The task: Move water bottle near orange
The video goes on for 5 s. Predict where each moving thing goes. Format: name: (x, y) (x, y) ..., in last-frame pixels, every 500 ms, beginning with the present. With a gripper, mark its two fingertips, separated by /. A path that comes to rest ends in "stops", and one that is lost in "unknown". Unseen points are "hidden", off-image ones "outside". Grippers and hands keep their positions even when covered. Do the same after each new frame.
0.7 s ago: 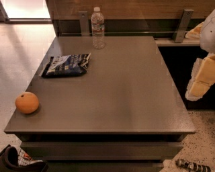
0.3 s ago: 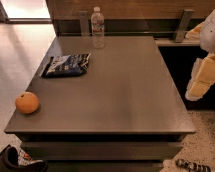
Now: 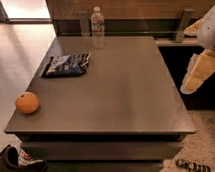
robot gripper: (185, 91)/(185, 32) (168, 72)/(179, 22) (150, 56)/(169, 14) (132, 42)/(157, 8) (124, 35)/(150, 7) (116, 33)/(143, 6) (104, 30)/(130, 7) (96, 28)/(122, 10) (90, 29)/(111, 17) (88, 30)/(99, 24) (89, 29)/(95, 25)

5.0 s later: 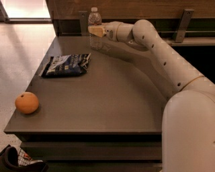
clear plastic water bottle: (95, 30) (94, 30) (95, 28) (97, 24) (96, 21) (90, 29) (77, 46) (71, 64) (66, 77) (62, 85) (61, 85)
robot gripper: (89, 29)/(95, 25) (88, 29)/(94, 25) (89, 28)/(94, 24) (91, 24)/(96, 19) (89, 22)/(94, 16) (83, 31)/(88, 24) (69, 49)/(75, 39) (63, 70)/(68, 55) (60, 84)/(64, 67) (58, 92)/(60, 74) (57, 92)/(59, 75)

